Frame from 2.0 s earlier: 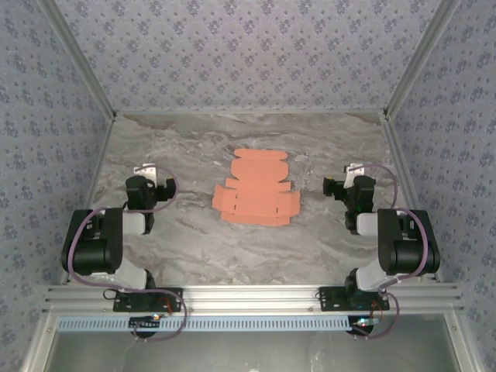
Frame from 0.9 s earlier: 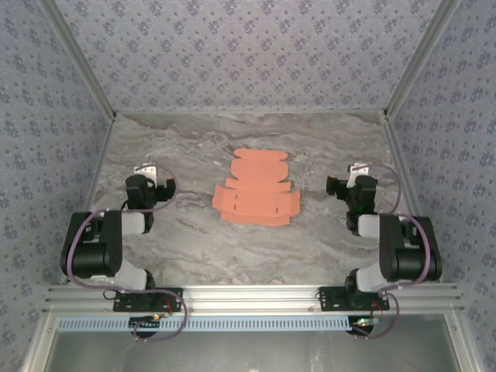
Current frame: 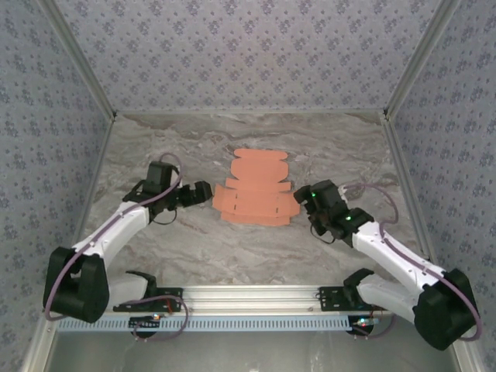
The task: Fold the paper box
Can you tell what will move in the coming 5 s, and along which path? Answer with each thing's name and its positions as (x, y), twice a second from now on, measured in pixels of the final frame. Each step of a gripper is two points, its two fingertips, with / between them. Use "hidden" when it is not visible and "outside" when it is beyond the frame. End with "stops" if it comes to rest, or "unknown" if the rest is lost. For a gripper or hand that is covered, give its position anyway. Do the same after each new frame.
orange paper box: (257, 190) (257, 190) (256, 188) (255, 178) (245, 195) (243, 199) (239, 198) (231, 188) (245, 204) (259, 220) (265, 222)
robot's left gripper: (187, 199)/(209, 191) (194, 200)/(215, 193) (193, 200)/(215, 193) (189, 197)/(212, 191) (185, 177)/(209, 174) (183, 187)/(207, 183) (191, 195)/(214, 190) (183, 176)/(206, 172) (184, 162)/(207, 163) (215, 178)/(233, 185) (229, 191)/(233, 192)
robot's right gripper: (300, 196)/(313, 218) (281, 205)/(290, 224) (282, 211)/(285, 220) (287, 202)/(289, 204) (279, 189)/(281, 189) (280, 209)/(290, 214) (263, 212)/(270, 218) (264, 188)/(264, 188) (264, 176)/(264, 176) (268, 187)/(269, 187) (270, 185)/(270, 184)

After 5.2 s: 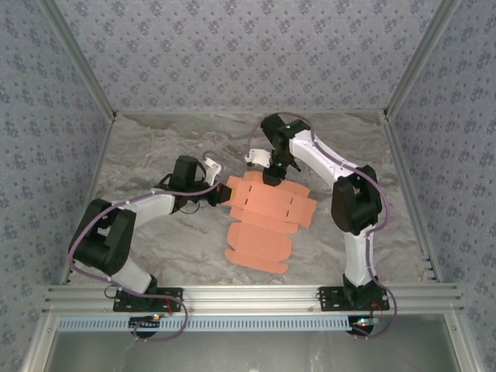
orange paper box: (267, 219) (271, 206) (274, 195) (272, 197) (271, 198) (272, 199) (274, 204) stops
robot's left gripper: (234, 193)/(234, 193) (236, 185)/(236, 185) (235, 180)/(235, 180) (233, 182)/(233, 182) (232, 183)/(232, 183) (232, 184)/(232, 184) (240, 191)/(240, 191) (237, 189)/(237, 189) (235, 191)/(235, 191) (233, 190)/(233, 190) (222, 185)/(232, 186)
robot's right gripper: (269, 183)/(271, 176) (259, 179)/(276, 159) (234, 201)/(255, 187) (253, 198)/(275, 191) (237, 205)/(260, 195) (252, 193)/(276, 188) (258, 199)/(281, 198) (260, 172)/(276, 190) (264, 155)/(265, 178) (264, 164)/(265, 174) (264, 166)/(264, 168)

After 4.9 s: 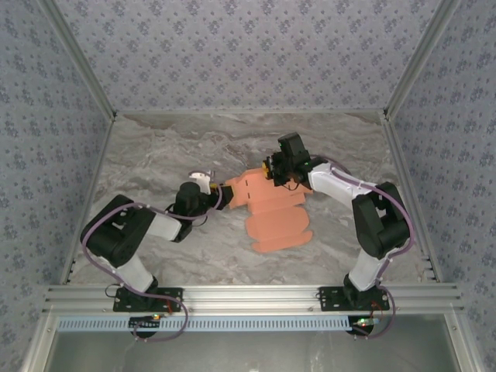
orange paper box: (274, 207) (272, 192) (270, 177) (271, 178) (271, 180) (272, 182) (270, 184) (269, 186) (268, 190) (265, 193) (259, 197)
robot's left gripper: (223, 186)/(232, 187) (209, 180)/(222, 182) (206, 183)/(219, 184) (233, 179)/(239, 181) (236, 179)/(243, 182) (236, 181)/(246, 184) (229, 178)/(246, 183) (237, 172)/(248, 176) (233, 173)/(248, 177) (234, 177)/(243, 179) (234, 176)/(239, 177)
robot's right gripper: (264, 167)/(265, 170) (262, 157)/(262, 157) (257, 157)/(257, 157) (257, 160)/(257, 160) (254, 162)/(254, 162) (254, 164)/(255, 165) (253, 166)/(253, 166) (253, 169)/(253, 171) (258, 171)/(259, 175) (257, 170)/(258, 174) (262, 174)/(263, 180)

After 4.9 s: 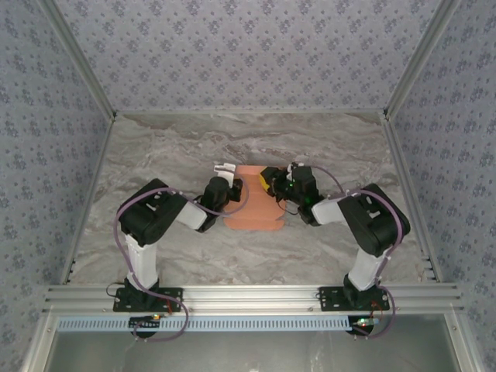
orange paper box: (259, 197) (257, 200) (255, 203) (254, 208) (255, 210) (253, 210) (252, 210) (254, 212) (258, 211) (265, 212) (265, 212)
robot's left gripper: (234, 176)/(239, 177) (236, 176)/(239, 177) (244, 176)/(246, 177) (249, 180)/(252, 182) (246, 182)/(252, 186) (244, 183)/(249, 187) (250, 184)/(251, 184) (255, 184)/(258, 186) (258, 185)/(259, 186) (253, 184)/(260, 189) (249, 182)/(257, 189)
robot's right gripper: (259, 172)/(260, 178) (271, 165)/(280, 172) (267, 160)/(280, 161) (257, 180)/(267, 181) (255, 184)/(263, 186) (255, 185)/(263, 186) (257, 186)/(265, 188) (259, 190)/(267, 192) (264, 188)/(273, 191) (269, 186)/(279, 188) (267, 176)/(278, 179)

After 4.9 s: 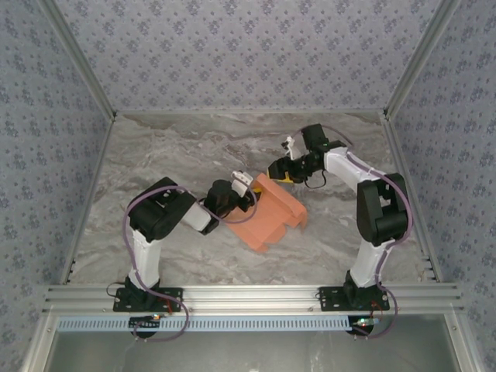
orange paper box: (265, 212) (265, 213) (265, 213) (265, 213) (264, 219) (270, 223) (278, 229) (282, 231) (283, 229) (284, 230) (285, 220)
robot's left gripper: (252, 182)/(260, 188) (240, 185)/(248, 193) (212, 178)/(222, 183) (209, 178)/(219, 183) (213, 183)/(222, 188) (227, 180)/(236, 194) (242, 189)/(249, 208) (255, 197)/(258, 215) (258, 204)/(259, 219) (262, 205)/(262, 214) (262, 206)/(264, 214)
robot's right gripper: (268, 177)/(278, 179) (256, 179)/(273, 176) (249, 179)/(268, 170) (252, 185)/(265, 178) (253, 188)/(261, 183) (253, 193)/(258, 186) (259, 205)/(262, 196) (263, 208)/(263, 198) (262, 206)/(263, 196) (262, 207)/(262, 197) (271, 191)/(277, 174)

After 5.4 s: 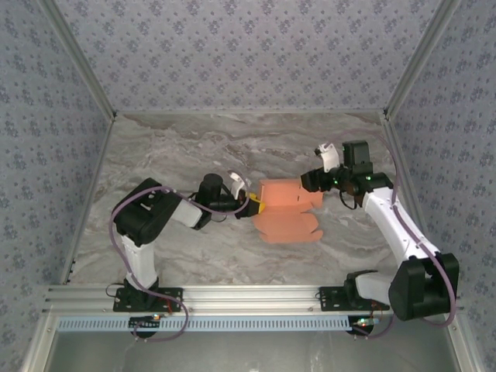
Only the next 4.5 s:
orange paper box: (287, 210) (287, 209) (287, 207) (287, 201) (287, 197) (288, 198) (289, 200) (287, 197) (284, 194) (283, 202)
robot's left gripper: (260, 200)/(264, 204) (259, 200)/(262, 204) (258, 200)/(262, 203) (257, 200)/(261, 203) (256, 191)/(260, 195) (257, 188)/(261, 193) (259, 190)/(263, 195) (259, 191)/(263, 196) (253, 182)/(256, 188) (253, 189)/(256, 195)
robot's right gripper: (301, 178)/(316, 172) (301, 185)/(312, 182) (294, 186)/(303, 183) (288, 184)/(298, 183) (304, 187)/(318, 189) (302, 184)/(313, 189) (296, 184)/(304, 187) (286, 186)/(294, 184) (329, 162)/(341, 161) (308, 177)/(315, 175)

